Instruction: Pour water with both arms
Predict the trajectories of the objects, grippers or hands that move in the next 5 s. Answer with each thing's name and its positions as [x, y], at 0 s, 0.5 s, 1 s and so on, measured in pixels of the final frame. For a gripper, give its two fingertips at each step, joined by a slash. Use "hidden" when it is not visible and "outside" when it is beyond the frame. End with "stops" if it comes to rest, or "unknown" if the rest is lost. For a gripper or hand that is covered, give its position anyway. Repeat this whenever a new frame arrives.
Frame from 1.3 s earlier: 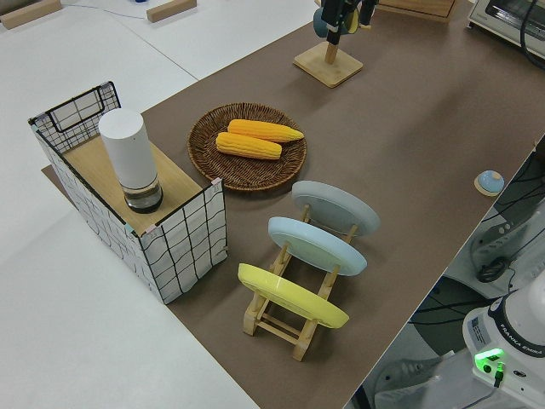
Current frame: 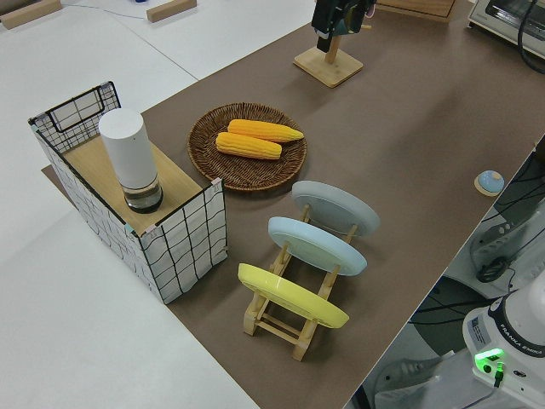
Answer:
robot's left gripper: [351, 33]/[322, 51] [321, 64]/[284, 84] [300, 92]/[257, 114] [287, 109]/[241, 134] [238, 121]/[188, 149] [197, 117]/[148, 148] [177, 130]/[127, 162] [166, 143]/[119, 176] [159, 144]/[112, 176] [157, 150]/[111, 182] [153, 151]/[110, 184]
robot's right gripper: outside outside outside outside/[406, 3] outside/[393, 3] outside/[378, 7] outside/[366, 4] outside stops

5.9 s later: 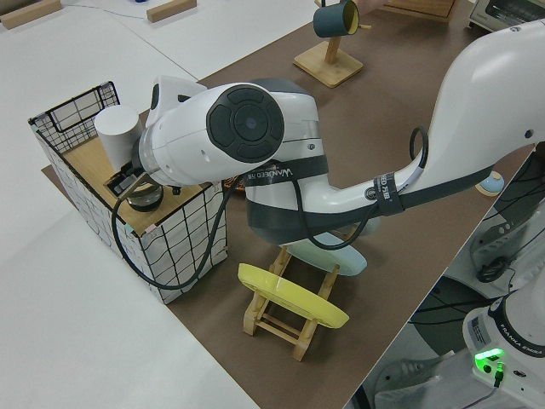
white and clear water bottle: [130, 158] [132, 127] [133, 96] [149, 64] [193, 31] [246, 49] [299, 67] [350, 84] [369, 96] [391, 101] [414, 102]
pink mug: [370, 0] hidden hidden hidden hidden hidden hidden [387, 122] stops
robot's left gripper: [144, 157]/[116, 180] [138, 147]/[108, 170] [134, 113]/[103, 137] [163, 60]/[134, 82] [210, 25]/[186, 46] [275, 43]/[256, 64] [333, 66]/[317, 84] [354, 91]/[339, 106] [378, 105]/[363, 119] [390, 107]/[375, 120] [416, 110]/[400, 122]
robot's right gripper: outside outside outside outside [449, 9]/[448, 10] [431, 72]/[430, 72] [411, 103]/[410, 104] [404, 114]/[400, 114] [423, 95]/[398, 100] [463, 17]/[437, 19] outside

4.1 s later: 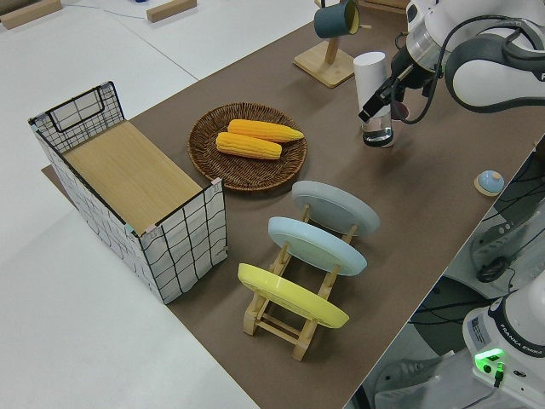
white and clear water bottle: [374, 100] [397, 101] [420, 103] [435, 106] [432, 113] [429, 115] [427, 117] [422, 120] stops
robot's left gripper: [379, 106]/[365, 120] [398, 107]/[382, 120] [422, 110]/[406, 122] [442, 115]/[426, 125] [437, 120]/[422, 130] [437, 125]/[422, 136] [432, 122]/[417, 133] stops
robot's right gripper: [430, 77]/[405, 82] [471, 1]/[448, 4] outside outside outside outside outside outside stops

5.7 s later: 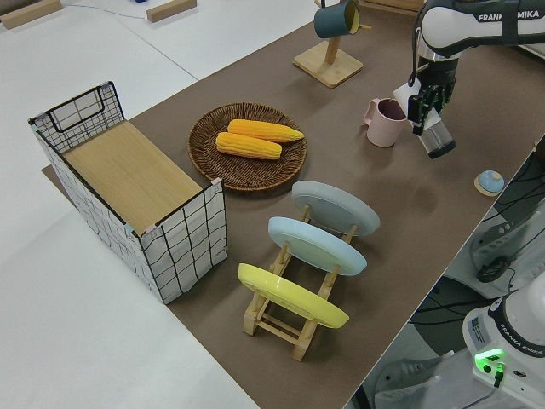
white and clear water bottle: [424, 118] [422, 118] [416, 116] [384, 112] [353, 107] [330, 101] [268, 68] [208, 53] [157, 78] [123, 99] [125, 114]
robot's left gripper: [432, 124]/[417, 135] [429, 123]/[415, 133] [426, 121]/[412, 132] [407, 121]/[394, 134] [354, 111]/[344, 127] [311, 86]/[300, 104] [268, 58]/[254, 76] [206, 53]/[185, 70] [152, 78]/[123, 98] [132, 99]/[99, 120] [133, 117]/[102, 138]

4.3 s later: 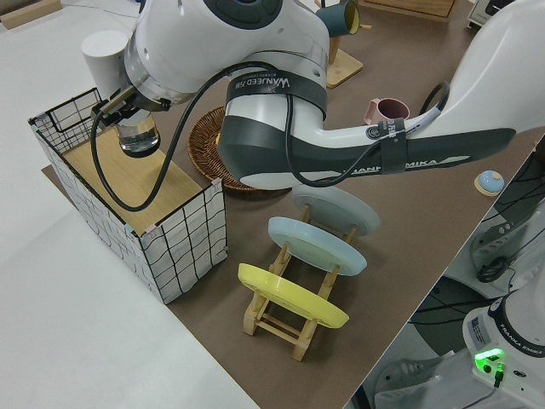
white and clear water bottle: [123, 94] [124, 109] [125, 124] [127, 135] [129, 141] stops
robot's left gripper: [139, 97]/[107, 118] [130, 113]/[99, 134] [139, 125]/[108, 145] [142, 137]/[113, 158] [144, 140]/[113, 161] [150, 135]/[105, 163] [160, 133]/[117, 166] [189, 131]/[146, 165] [255, 90]/[220, 123] [309, 57]/[277, 81] [342, 38]/[310, 57]

